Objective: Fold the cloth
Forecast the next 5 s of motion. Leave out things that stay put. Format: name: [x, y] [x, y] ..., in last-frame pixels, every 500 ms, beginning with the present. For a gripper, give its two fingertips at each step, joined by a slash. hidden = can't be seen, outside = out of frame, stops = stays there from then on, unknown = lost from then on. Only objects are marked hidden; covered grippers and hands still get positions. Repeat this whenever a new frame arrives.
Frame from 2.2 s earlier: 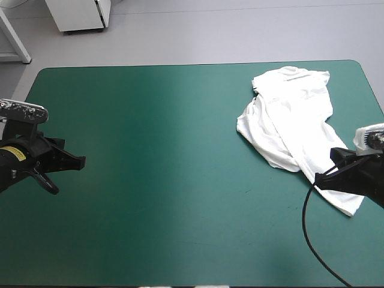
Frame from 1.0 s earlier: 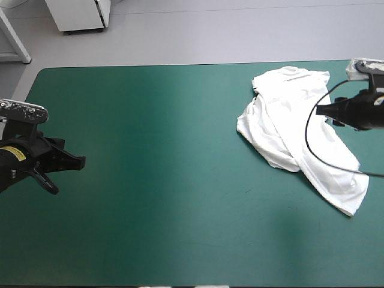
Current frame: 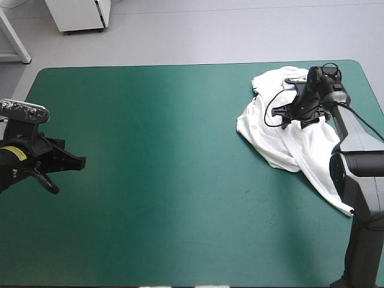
white T-shirt: [298, 130] [278, 131] [208, 162] [165, 193] [155, 205] stops
left gripper: [53, 142]/[64, 143] [55, 140]/[67, 142] [55, 140]/[67, 142] [55, 140]/[67, 142] [55, 140]/[67, 142] [54, 141]/[66, 143] [53, 144]/[64, 146] [69, 152]/[82, 155] [82, 162]/[98, 164] [88, 170]/[103, 171] [98, 174]/[107, 175]
right gripper: [284, 127]/[303, 127] [252, 133]/[257, 132] [177, 173]/[181, 172] [137, 215]/[142, 214] [134, 207]/[143, 206] [177, 140]/[190, 149] [227, 136]/[241, 153] [245, 157]/[258, 176] [245, 157]/[258, 176] [246, 156]/[259, 175] [245, 170]/[258, 188]

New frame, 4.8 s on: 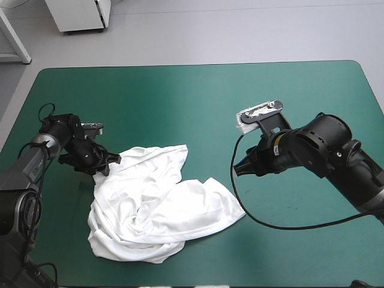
white T-shirt: [155, 205] [155, 205] [155, 205] [155, 205] [154, 205] [155, 191] [179, 99] [180, 107] [189, 143] [193, 149] [194, 147]
left gripper: [95, 174]/[107, 175] [103, 174]/[107, 175] [103, 174]/[107, 175] [103, 174]/[107, 175] [103, 174]/[107, 175] [90, 133]/[93, 133] [42, 32]/[47, 33] [15, 1]/[20, 3] [77, 28]/[80, 31] [105, 61]/[108, 62] [115, 92]/[119, 93]
right gripper: [248, 155]/[260, 173] [242, 190]/[255, 206] [227, 201]/[240, 212] [224, 202]/[234, 212] [227, 213]/[230, 216] [237, 153]/[241, 155] [323, 36]/[328, 39] [348, 1]/[354, 1] [291, 40]/[296, 41] [269, 72]/[273, 74] [263, 98]/[268, 99]

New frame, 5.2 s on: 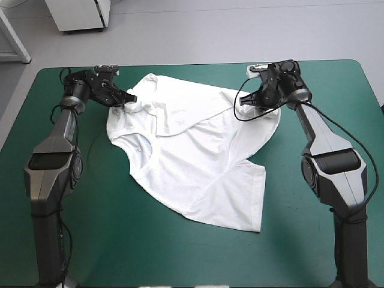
white T-shirt: [195, 146] [195, 146] [195, 146] [195, 146] [195, 146] [195, 146] [195, 146] [195, 146] [195, 146] [195, 145] [195, 138]
left gripper: [119, 106]/[123, 106] [112, 96]/[131, 96] [102, 78]/[119, 78] [100, 100]/[119, 101] [100, 118]/[118, 120] [101, 117]/[117, 120] [102, 117]/[116, 120] [104, 117]/[116, 119] [114, 116]/[120, 117] [120, 116]/[124, 116] [120, 100]/[124, 100]
right gripper: [261, 110]/[265, 110] [257, 99]/[274, 100] [261, 87]/[279, 89] [254, 120]/[269, 128] [227, 135]/[240, 153] [214, 162]/[226, 178] [202, 189]/[212, 204] [189, 214]/[198, 228] [186, 215]/[193, 224] [187, 212]/[191, 216] [185, 188]/[188, 191]

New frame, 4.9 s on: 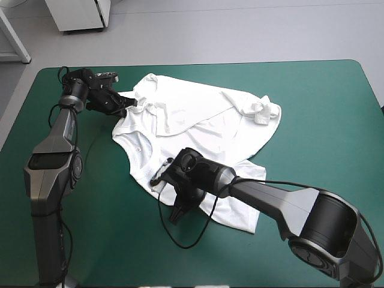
white T-shirt: [195, 145] [194, 122] [190, 88] [165, 91] [171, 102] [186, 114] [189, 138] [189, 147] stops
left gripper: [122, 116]/[125, 116] [116, 62]/[120, 62] [89, 11]/[93, 12] outside outside [102, 5]/[106, 7] [126, 48]/[129, 49] [133, 78]/[144, 75] [120, 49]/[133, 47] [104, 81]/[119, 82] [88, 128]/[105, 131]
right gripper: [185, 205]/[189, 208] [183, 148]/[187, 151] [256, 46]/[262, 49] outside outside [277, 32]/[281, 34] [261, 67]/[265, 68] [252, 90]/[267, 90] [261, 61]/[281, 62] [263, 84]/[280, 92] [262, 120]/[277, 135]

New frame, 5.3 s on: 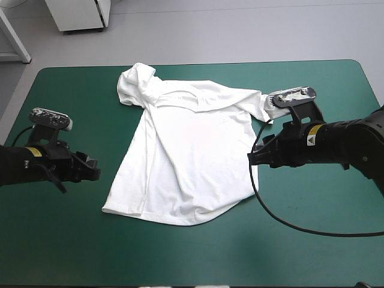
white T-shirt: [189, 148] [189, 148] [189, 148] [189, 148] [190, 148] [190, 148] [190, 148] [190, 131] [207, 109] [223, 105] [190, 111]
left gripper: [77, 158]/[96, 163] [91, 182]/[105, 184] [101, 204]/[113, 209] [110, 203]/[116, 206] [114, 202]/[117, 205] [115, 202]/[118, 204] [120, 198]/[124, 201] [121, 156]/[124, 158] [107, 76]/[110, 79] [64, 3]/[68, 3] outside
right gripper: [262, 143]/[274, 163] [260, 143]/[271, 164] [259, 143]/[270, 163] [255, 160]/[267, 176] [247, 182]/[264, 184] [241, 194]/[260, 189] [242, 195]/[250, 193] [243, 165]/[247, 165] [271, 82]/[275, 84] [330, 3]/[336, 3] outside

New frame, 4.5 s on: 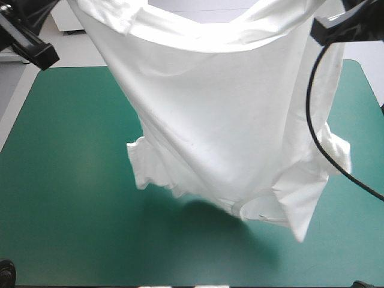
white T-shirt: [223, 105] [190, 112] [196, 135] [200, 156] [203, 161] stops
left gripper: [61, 0]/[66, 0] outside [130, 7]/[133, 11] [150, 60]/[153, 62] [153, 82]/[158, 83] [130, 42]/[142, 43] [110, 51]/[126, 53] [102, 124]/[116, 129] [109, 197]/[120, 206] [119, 202]/[130, 211] [125, 207]/[129, 210]
right gripper: [333, 0]/[339, 0] outside [262, 38]/[266, 40] [252, 74]/[256, 74] [255, 89]/[261, 90] [265, 63]/[281, 64] [285, 84]/[298, 97] [303, 116]/[308, 139] stops

